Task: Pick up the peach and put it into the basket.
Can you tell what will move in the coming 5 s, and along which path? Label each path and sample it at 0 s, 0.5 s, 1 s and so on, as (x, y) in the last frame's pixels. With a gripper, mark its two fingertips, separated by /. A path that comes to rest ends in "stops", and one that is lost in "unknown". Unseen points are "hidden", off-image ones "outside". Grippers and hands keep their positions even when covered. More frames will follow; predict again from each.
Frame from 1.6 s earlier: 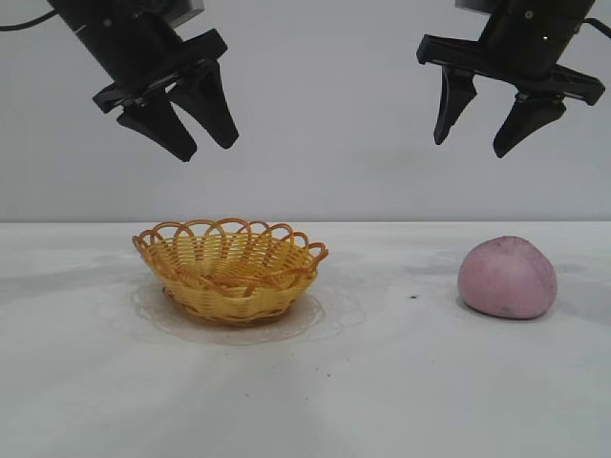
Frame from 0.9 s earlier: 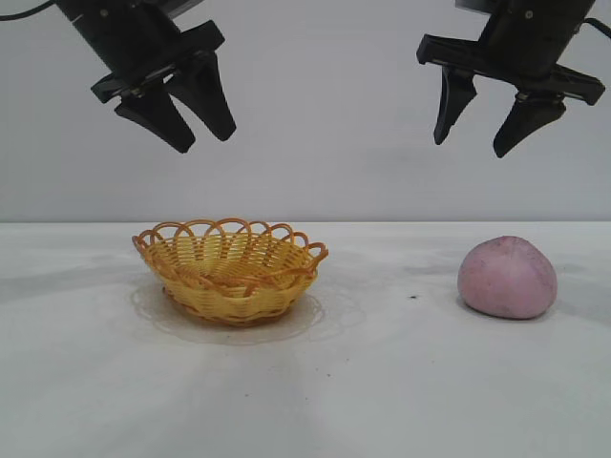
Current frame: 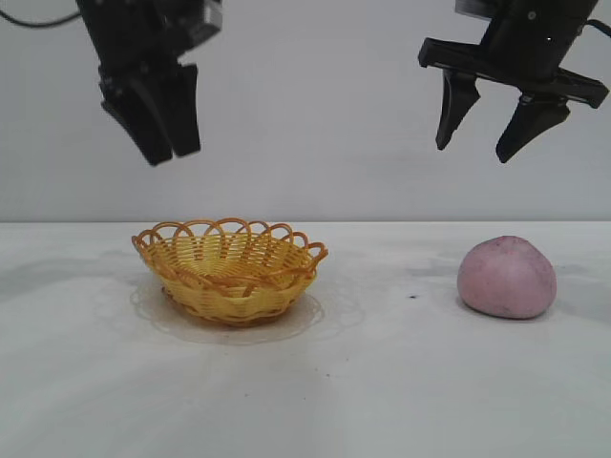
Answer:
yellow wicker basket: (230, 271) (236, 267) (243, 263) (265, 240) (292, 211) (320, 247) (315, 273) stops
robot's left gripper: (188, 195)/(205, 193) (191, 252)/(203, 255) (200, 244)/(200, 244) (207, 152)/(207, 152) (217, 213)/(217, 213) (223, 269)/(231, 265) (185, 287)/(250, 257) (111, 193)/(169, 188) outside/(26, 169) outside outside

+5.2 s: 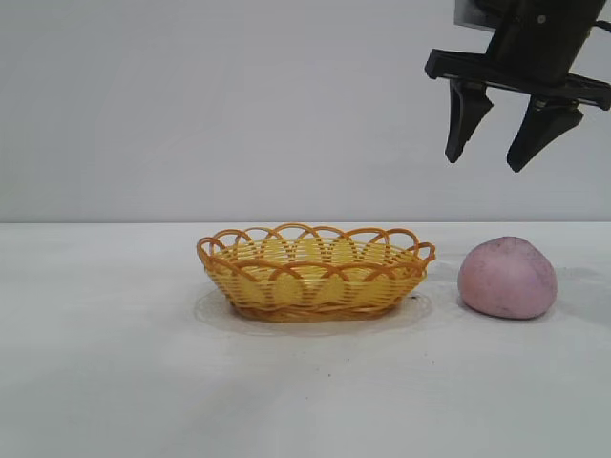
pink peach: (507, 279) (507, 279) (507, 279) (507, 279) (507, 279) (509, 283) (485, 168) (372, 203) (320, 243) (321, 260) (323, 260)
robot's right gripper: (454, 167)/(493, 174) (459, 168)/(497, 174) (469, 161)/(506, 164) (519, 130)/(561, 133) (481, 237)/(525, 237) (509, 274)/(512, 273) (413, 124)/(413, 124) (315, 214)/(315, 214) (288, 230)/(334, 229) (373, 171)/(421, 171) (575, 167)/outside

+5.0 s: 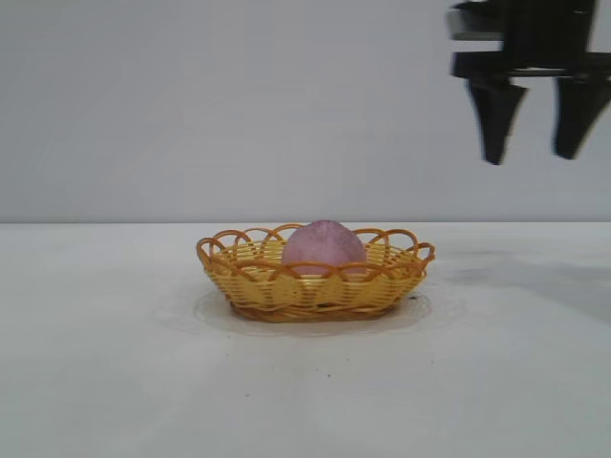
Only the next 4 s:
robot's right gripper: (575, 167)/outside (596, 89)/outside outside outside stops

